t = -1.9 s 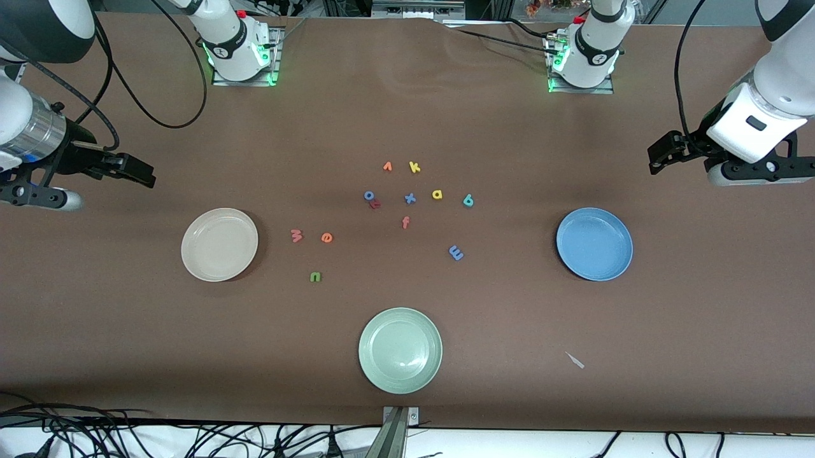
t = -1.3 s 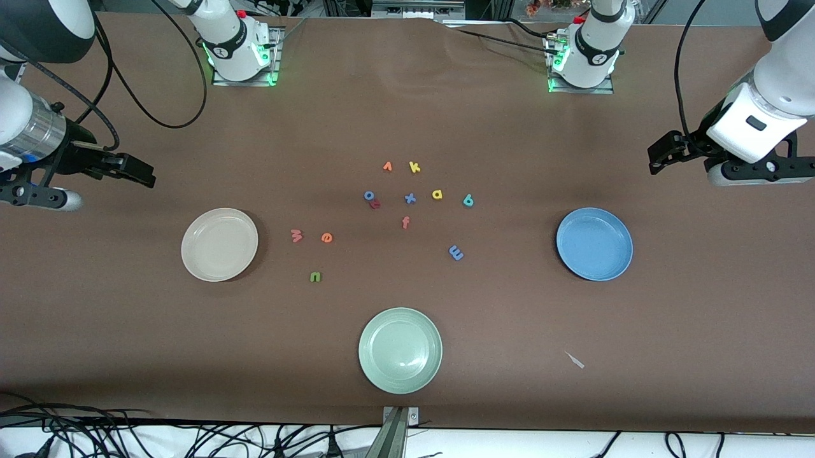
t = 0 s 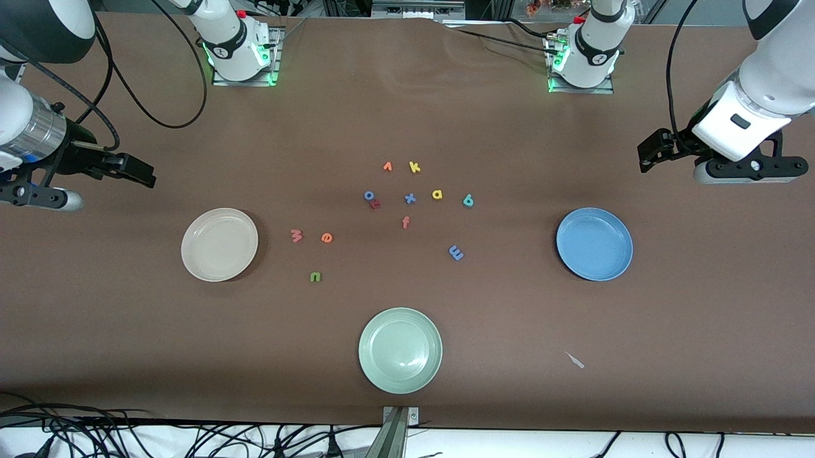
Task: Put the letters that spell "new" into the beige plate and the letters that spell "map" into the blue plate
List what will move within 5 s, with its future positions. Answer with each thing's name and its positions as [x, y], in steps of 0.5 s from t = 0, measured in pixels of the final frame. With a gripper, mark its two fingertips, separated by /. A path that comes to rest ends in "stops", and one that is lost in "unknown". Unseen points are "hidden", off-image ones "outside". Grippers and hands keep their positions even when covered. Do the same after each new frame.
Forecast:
robot's left gripper: [642, 168]/[693, 167] [607, 169]/[655, 171] [533, 176]/[577, 176] [466, 201]/[503, 193] [428, 200]/[461, 190] [423, 200]/[454, 191] [419, 196]/[449, 188] [420, 193]/[449, 185] [422, 194]/[451, 187] stops
robot's right gripper: [105, 175]/[151, 183] [105, 175]/[151, 183] [119, 178]/[165, 184] [185, 200]/[229, 200] [242, 228]/[281, 225] [272, 232]/[307, 227] [277, 236]/[310, 227] [279, 238]/[309, 228] [284, 240]/[308, 232] [289, 240]/[302, 235] [290, 239]/[299, 236]

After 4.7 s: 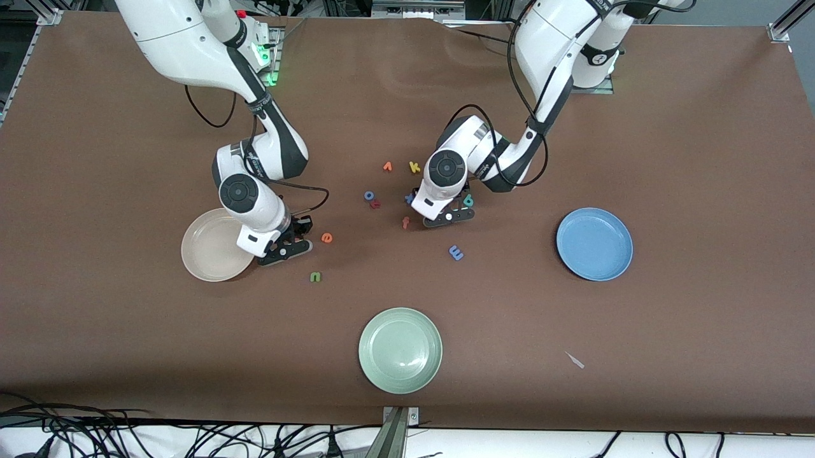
robot's left gripper: [424, 197]/[453, 191] [426, 196]/[451, 192] [433, 196]/[442, 195] [435, 196]/[444, 194] [466, 193]/[476, 192] [533, 205]/[544, 206] [579, 216]/[589, 219] [576, 225]/[586, 228] [572, 226]/[591, 231] [566, 225]/[598, 235] [562, 225]/[594, 234]
robot's right gripper: [290, 239]/[300, 236] [283, 240]/[292, 237] [246, 249]/[256, 247] [219, 251]/[234, 250] [226, 254]/[260, 256] [270, 255]/[302, 262] [295, 260]/[326, 266] [296, 266]/[328, 269] [303, 266]/[328, 268] [305, 271]/[324, 273] [305, 273]/[323, 275]

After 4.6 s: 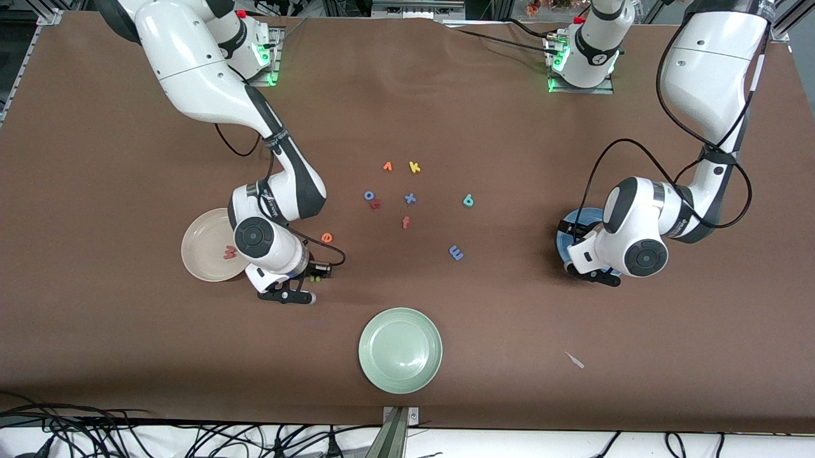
green letter n: [315, 276] [315, 276] [315, 276] hidden hidden hidden hidden hidden hidden hidden [224, 240]
robot's left gripper: [566, 225]/[598, 235] [552, 224]/[585, 231] [499, 211]/[534, 209] [458, 207]/[490, 200] [449, 203]/[480, 196] [448, 201]/[478, 194] [457, 200]/[466, 198] [457, 200]/[466, 198] [459, 201]/[468, 199] [488, 197]/[498, 195] [517, 205]/[528, 204]
robot's right gripper: [304, 272]/[323, 274] [307, 273]/[322, 275] [310, 274]/[319, 275] [286, 268]/[296, 268] [252, 247]/[262, 247] [214, 240]/[224, 239] [214, 235]/[231, 234] [241, 232]/[275, 234] [285, 234]/[317, 241] [302, 235]/[333, 243] [315, 236]/[339, 243]

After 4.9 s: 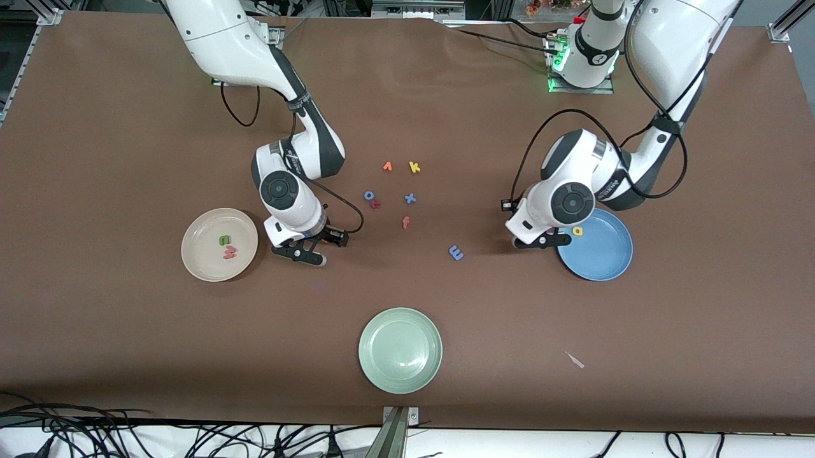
robot's left gripper: [515, 203]/[525, 203] [546, 213]/[556, 214] [593, 222]/[603, 226] [607, 232]/[616, 238] [598, 229]/[621, 245] [564, 222]/[595, 238] [514, 217]/[549, 219] [481, 235]/[514, 226] [441, 242]/[469, 225] [441, 257]/[467, 238] [444, 258]/[460, 246]
robot's right gripper: [314, 236]/[339, 243] [321, 239]/[334, 242] [323, 239]/[333, 242] [294, 243]/[305, 245] [245, 247]/[256, 246] [220, 243]/[231, 241] [216, 238]/[247, 233] [214, 225]/[250, 222] [212, 208]/[252, 204] [145, 167]/[190, 165] [95, 147]/[142, 147]

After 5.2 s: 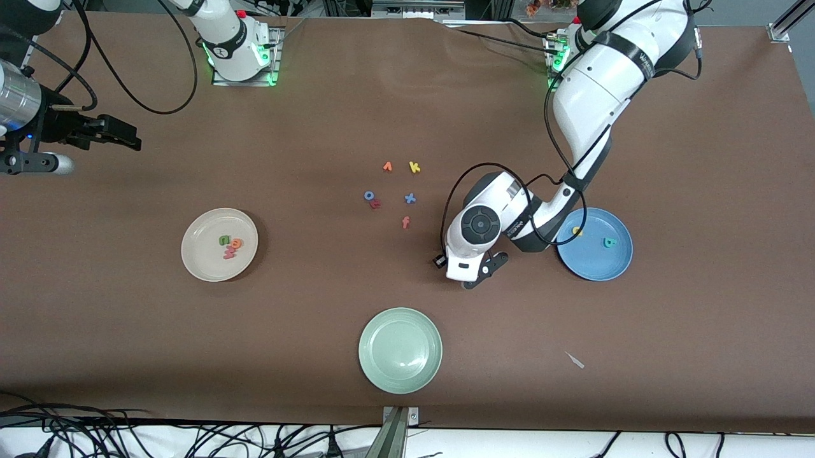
robot's left gripper: [445, 257]/[459, 247] [449, 255]/[457, 249] [469, 247]/[478, 242] [518, 240]/[529, 238] [550, 245]/[560, 248] [584, 251]/[593, 257] [582, 252]/[590, 258] [579, 250]/[588, 257] [574, 244]/[601, 264] [566, 241]/[596, 261] [575, 231]/[615, 248]
robot's right gripper: [92, 146]/[138, 146] [94, 149]/[140, 149] [81, 165]/[130, 165] stops

